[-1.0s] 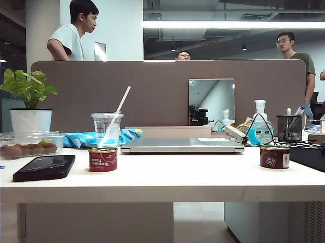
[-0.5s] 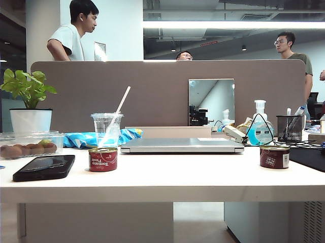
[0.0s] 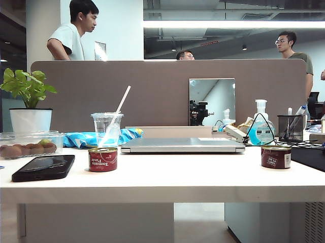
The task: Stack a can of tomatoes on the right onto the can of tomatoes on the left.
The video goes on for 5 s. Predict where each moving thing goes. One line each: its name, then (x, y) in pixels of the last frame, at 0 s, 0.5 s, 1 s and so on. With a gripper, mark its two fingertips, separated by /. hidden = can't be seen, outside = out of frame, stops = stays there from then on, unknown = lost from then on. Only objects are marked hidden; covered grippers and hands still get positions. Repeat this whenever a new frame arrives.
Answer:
dark red tomato paste can: (275, 157) (275, 157) (275, 157) (275, 157) (275, 157) (240, 142) (204, 126) (152, 126) (107, 137) (103, 141) (103, 141)
robot's left gripper: outside (37, 72)/(37, 72) (52, 80)/(52, 80) (51, 82)/(51, 82) (51, 83)/(51, 83) (50, 84)/(50, 84) (41, 93)/(41, 93) (25, 104)/(25, 104) (21, 106)/(21, 106) (20, 101)/(20, 101) (18, 92)/(18, 92)
robot's right gripper: outside outside (258, 111)/(290, 113) (252, 144)/(283, 140) (255, 162)/(286, 156) (256, 153)/(276, 151) (201, 128)/(217, 129) (106, 114)/(123, 115) (88, 129)/(106, 128) (85, 134)/(105, 133) (104, 85)/(119, 85)

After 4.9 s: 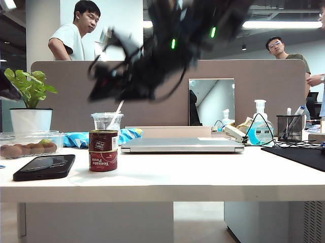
robot's left gripper: (19, 98)/(19, 98) outside outside outside outside outside outside outside outside outside outside
robot's right gripper: (90, 100)/(116, 101) (155, 37)/(155, 37) (187, 45)/(187, 45) (203, 66)/(203, 66) outside outside outside outside outside stops

